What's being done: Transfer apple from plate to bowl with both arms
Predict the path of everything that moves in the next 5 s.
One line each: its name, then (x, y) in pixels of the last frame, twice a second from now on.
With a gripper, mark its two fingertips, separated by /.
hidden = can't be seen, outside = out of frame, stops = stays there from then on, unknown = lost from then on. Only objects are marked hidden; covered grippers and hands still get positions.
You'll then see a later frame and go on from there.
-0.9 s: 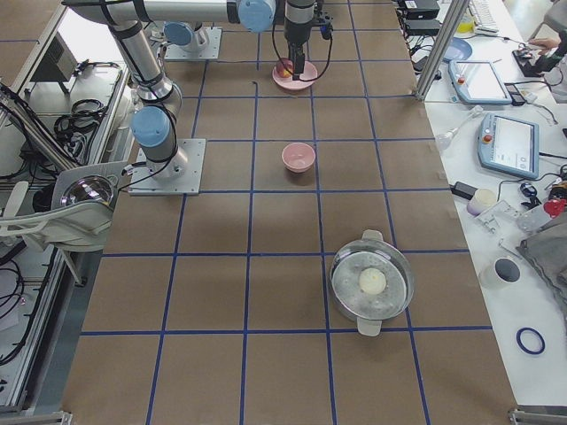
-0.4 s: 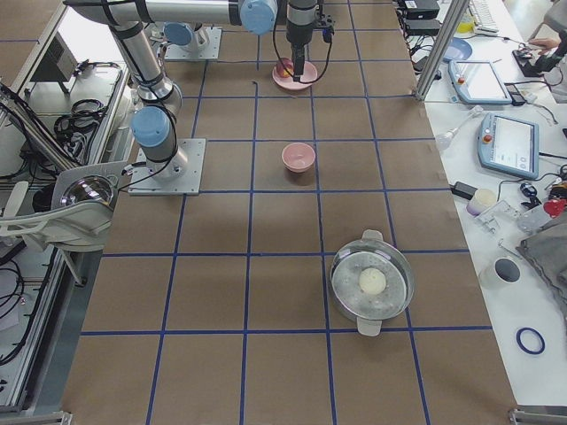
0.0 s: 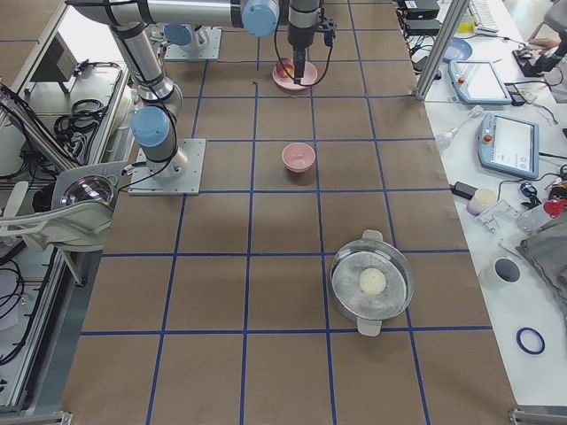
red apple: (284, 68) (284, 68) (284, 68) (284, 68) (284, 68) (284, 68) (285, 68) (286, 67) (287, 66) (292, 65) (298, 63)
small pink bowl: (299, 157) (299, 157) (299, 157) (299, 157) (299, 157) (299, 157) (299, 157) (299, 157) (299, 157) (300, 152) (301, 144)
right gripper: (299, 82)/(297, 75) (299, 83)/(298, 76) (300, 83)/(298, 76) (300, 84)/(299, 77) (302, 86)/(300, 79) (303, 88)/(300, 80) (304, 97)/(302, 88) (306, 131)/(304, 122) (308, 166)/(306, 155) (308, 174)/(307, 163) (308, 165)/(307, 155)
left gripper: outside outside outside outside outside outside (285, 62)/(291, 66) (286, 62)/(291, 67) (287, 63)/(291, 69) (289, 61)/(297, 67) (293, 59)/(305, 63)

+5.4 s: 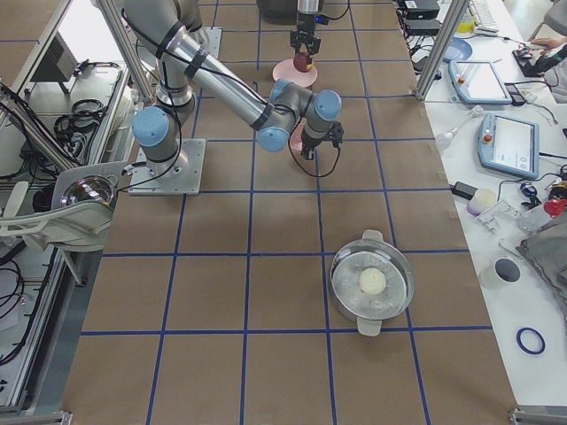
red apple: (303, 62) hidden hidden hidden hidden (299, 110) stops
small pink bowl: (302, 139) (302, 128) (301, 117) (301, 113) stops
right gripper: (307, 158)/(307, 149) (304, 142)/(305, 134) (300, 126)/(303, 119) (301, 124)/(303, 115) (304, 127)/(305, 117) (307, 125)/(307, 114) (309, 113)/(307, 102) (306, 98)/(304, 89) (303, 83)/(302, 76) (305, 79)/(303, 72) (307, 76)/(305, 69)
left gripper: (296, 58)/(311, 60) (296, 66)/(311, 69) (296, 75)/(312, 77) (295, 78)/(311, 80) (293, 79)/(310, 81) (292, 80)/(309, 81) outside outside outside outside outside

